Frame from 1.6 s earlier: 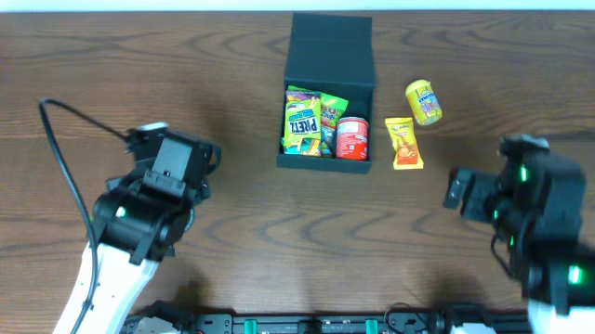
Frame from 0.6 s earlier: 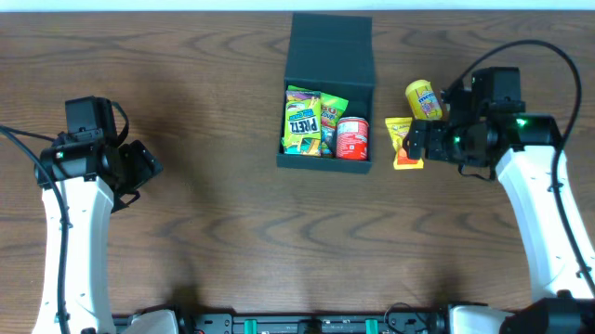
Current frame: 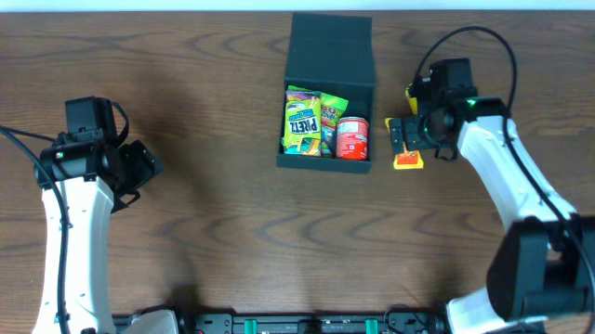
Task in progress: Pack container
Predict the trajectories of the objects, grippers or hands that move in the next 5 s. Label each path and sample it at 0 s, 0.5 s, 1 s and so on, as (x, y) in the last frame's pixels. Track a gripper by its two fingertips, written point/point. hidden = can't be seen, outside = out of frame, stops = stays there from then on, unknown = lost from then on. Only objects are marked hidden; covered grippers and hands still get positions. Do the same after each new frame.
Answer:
yellow-orange snack packet: (404, 144) (404, 144) (404, 144) (404, 144) (402, 144) (402, 144) (404, 144) (403, 144) (404, 146) (406, 151) (408, 156)
robot's right gripper: (394, 137)/(437, 131) (384, 145)/(424, 138) (385, 146)/(424, 139) (394, 145)/(418, 142) (388, 143)/(413, 140) (390, 143)/(418, 142) (393, 144)/(414, 144) (397, 146)/(406, 146) (399, 147)/(407, 147) (408, 121)/(418, 122) (404, 126)/(425, 125)

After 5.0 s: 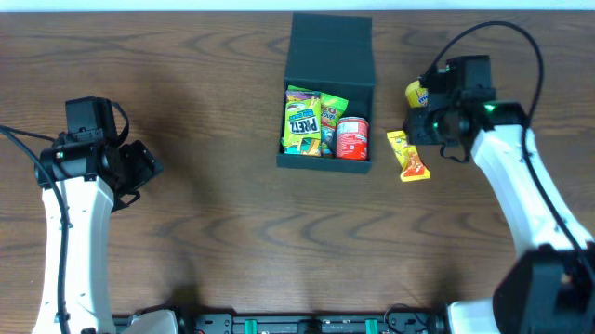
yellow-orange snack packet: (408, 156) (407, 153) (405, 150) (399, 136) (368, 109) (337, 122) (333, 132) stops
robot's right gripper: (404, 126)/(425, 125) (400, 155)/(415, 154) (407, 155)/(408, 155) (404, 137)/(405, 137) (360, 108)/(363, 108) (336, 128)/(337, 128) (329, 141)/(330, 141) (324, 142)/(335, 141) (332, 134)/(332, 134) (329, 141)/(329, 141) (336, 137)/(336, 137)

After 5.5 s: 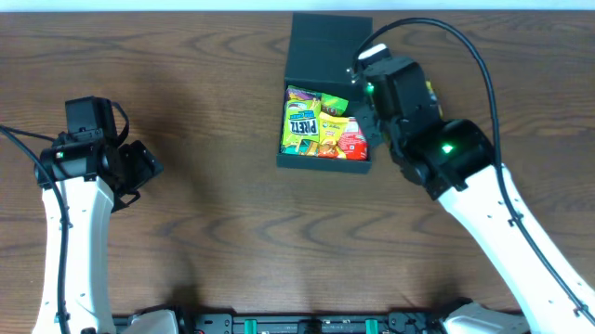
yellow Mentos bottle: (424, 102) (424, 102) (424, 102) (424, 102) (424, 102) (423, 103) (421, 105) (407, 102) (375, 84) (343, 92) (349, 104)
robot's right gripper: (377, 95)/(382, 92) (458, 78)/(474, 73) (422, 108)/(460, 91) (413, 110)/(448, 94) (407, 101)/(441, 89) (411, 103)/(430, 98) (410, 104)/(428, 100) (413, 100)/(432, 95) (376, 79)/(393, 71) (322, 101)/(338, 84) (346, 111)/(355, 89)

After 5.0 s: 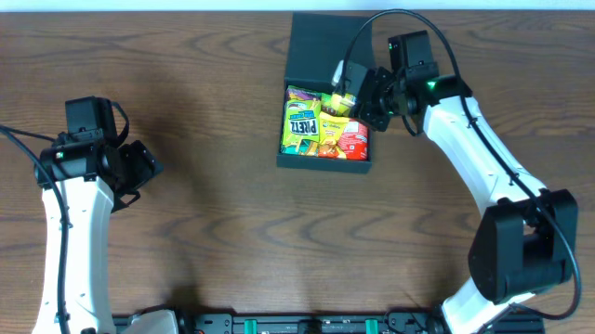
yellow-orange snack packet: (331, 135) (331, 135) (331, 135) (331, 135) (331, 135) (331, 135) (331, 135) (333, 136) (340, 148) (339, 166) (334, 204)
yellow Mentos bottle: (349, 104) (347, 106) (345, 109) (347, 104) (348, 103) (348, 103) (348, 103) (349, 104) (353, 114) (349, 130) (342, 165)
dark box with hinged lid: (327, 94) (327, 94) (327, 94) (327, 94) (327, 94) (327, 94) (327, 94) (330, 94) (335, 104) (330, 120) (322, 154)
green Pretz pack: (301, 126) (301, 126) (301, 126) (301, 126) (301, 126) (301, 126) (301, 126) (303, 127) (310, 139) (309, 159) (302, 199)
small red can: (352, 138) (352, 138) (352, 138) (352, 138) (352, 138) (352, 138) (352, 138) (354, 140) (362, 150) (361, 166) (357, 204)
robot's right gripper: (346, 111)/(355, 89) (339, 108)/(346, 85) (342, 118)/(354, 78) (340, 93)/(363, 54) (396, 83)/(422, 85) (384, 103)/(401, 109) (376, 101)/(390, 106) (370, 108)/(383, 112) (379, 127)/(379, 127) (376, 142)/(376, 142) (371, 178)/(371, 178)

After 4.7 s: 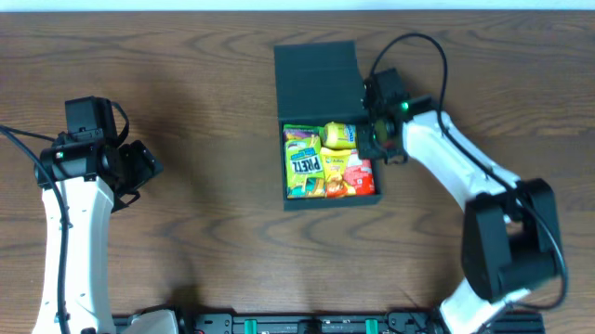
yellow-orange snack packet: (336, 173) (333, 225) (328, 231) (329, 232) (329, 233) (325, 235) (323, 237) stops
yellow Mentos bottle: (345, 135) (340, 185) (344, 191) (343, 192) (341, 192) (341, 195) (341, 197) (341, 197) (341, 197) (338, 195) (331, 192)
dark box with hinged lid: (324, 126) (320, 173) (324, 176) (323, 177) (322, 178) (321, 180) (320, 181) (320, 181) (320, 181) (317, 180) (310, 179)
green Pretz pack: (305, 167) (299, 220) (297, 221) (297, 222) (297, 223) (293, 225) (291, 226) stops
small red can: (358, 173) (357, 225) (352, 234) (352, 234) (352, 235) (348, 238) (346, 239) (346, 239) (346, 239) (345, 237) (344, 232)
robot's right gripper: (371, 150)/(371, 150) (370, 198)/(370, 198) (370, 207)/(370, 207) (369, 208)/(369, 208) (369, 208)/(369, 208) (360, 211)/(380, 210) (372, 178)/(375, 178) (413, 152)/(413, 152) (379, 159)/(379, 159) (364, 150)/(364, 150) (346, 138)/(346, 138)

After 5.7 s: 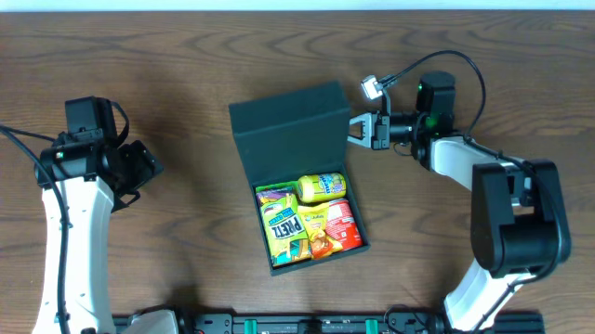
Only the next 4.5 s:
dark box with hinged lid: (300, 176) (310, 218) (310, 218) (310, 218) (310, 218) (309, 217) (306, 211) (319, 178) (327, 152) (328, 142)
robot's right gripper: (332, 131)/(332, 131) (336, 133)/(336, 133) (353, 177)/(353, 177) (327, 214)/(327, 214) (331, 279)/(331, 279) (313, 292)/(313, 292) (277, 271)/(277, 271) (295, 227)/(295, 227) (303, 191)/(303, 191) (326, 192)/(326, 192)

